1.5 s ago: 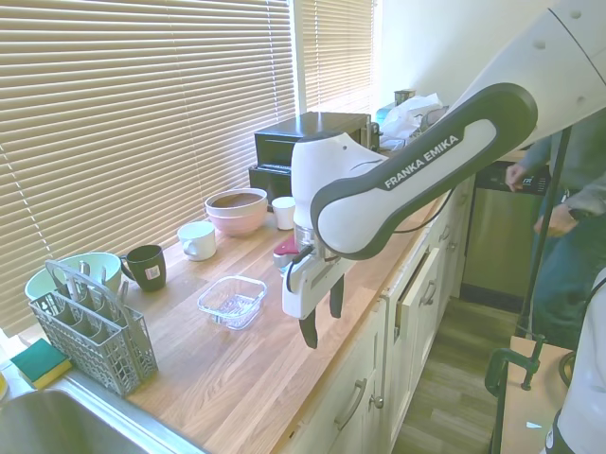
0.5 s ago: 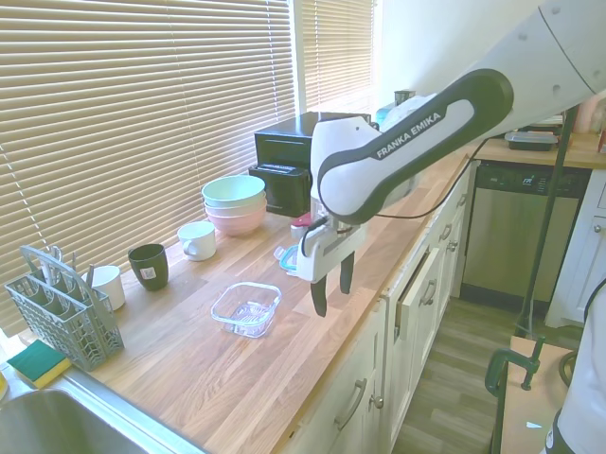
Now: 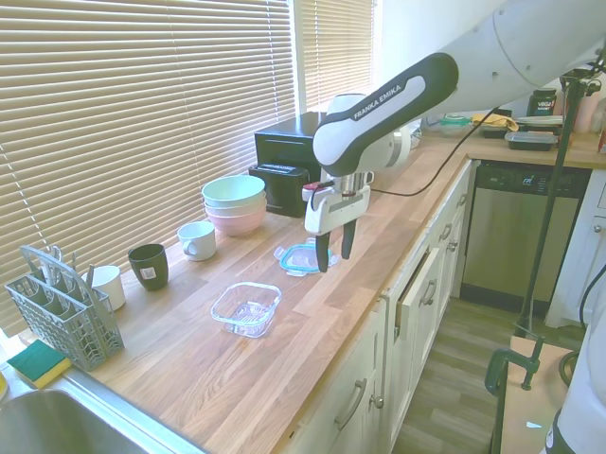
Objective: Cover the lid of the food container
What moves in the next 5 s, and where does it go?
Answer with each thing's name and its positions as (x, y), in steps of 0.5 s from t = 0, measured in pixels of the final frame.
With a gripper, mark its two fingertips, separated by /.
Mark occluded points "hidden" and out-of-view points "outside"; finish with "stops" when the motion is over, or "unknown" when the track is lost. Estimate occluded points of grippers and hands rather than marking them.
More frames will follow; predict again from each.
robot gripper: (323, 271)/(346, 258) (320, 259)/(341, 247) (318, 246)/(337, 237) (311, 241)/(330, 234) (303, 242)/(321, 235) (297, 247)/(315, 239) (296, 249)/(314, 242) (294, 250)/(312, 243) (294, 252)/(310, 245) (298, 253)/(310, 247) (304, 253)/(311, 249)

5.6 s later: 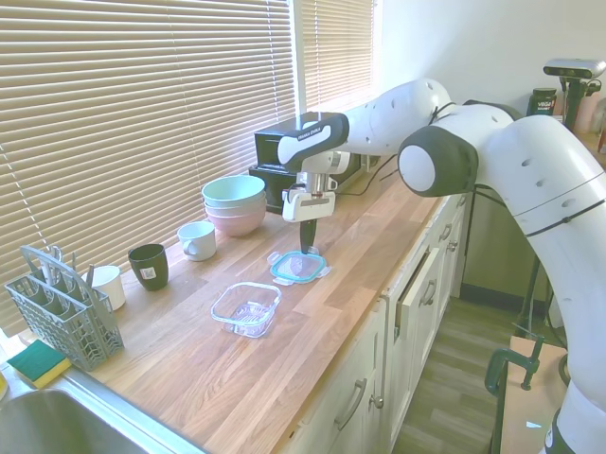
clear lid with blue rim: (298, 267) (297, 262) (299, 252) (299, 245) (289, 246) (279, 247) (271, 248) (264, 249) (258, 250) (256, 252) (253, 254)
robot gripper: (305, 253)/(309, 252) (305, 244)/(308, 242) (305, 227)/(308, 225) (301, 218)/(304, 216) (287, 218)/(290, 217) (274, 219)/(276, 217) (265, 220)/(268, 218) (257, 221)/(260, 220) (251, 223)/(254, 221) (248, 225)/(251, 223) (246, 228)/(249, 226)

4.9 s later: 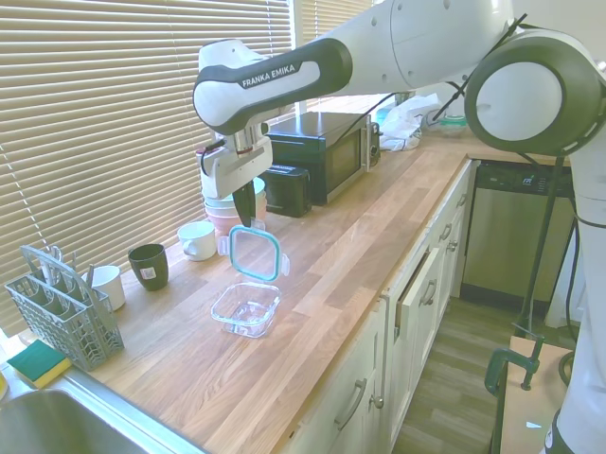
clear lid with blue rim: (254, 253) (250, 257) (247, 263) (247, 276) (247, 287) (250, 294) (252, 299) (253, 299) (250, 300) stops
robot gripper: (247, 227)/(250, 225) (242, 231)/(245, 230) (233, 243)/(236, 241) (226, 269)/(229, 266) (223, 291)/(226, 288) (223, 308)/(226, 305) (223, 319)/(225, 316) (223, 322)/(226, 319) (220, 323)/(223, 319) (216, 327)/(224, 318) (212, 332)/(226, 313)

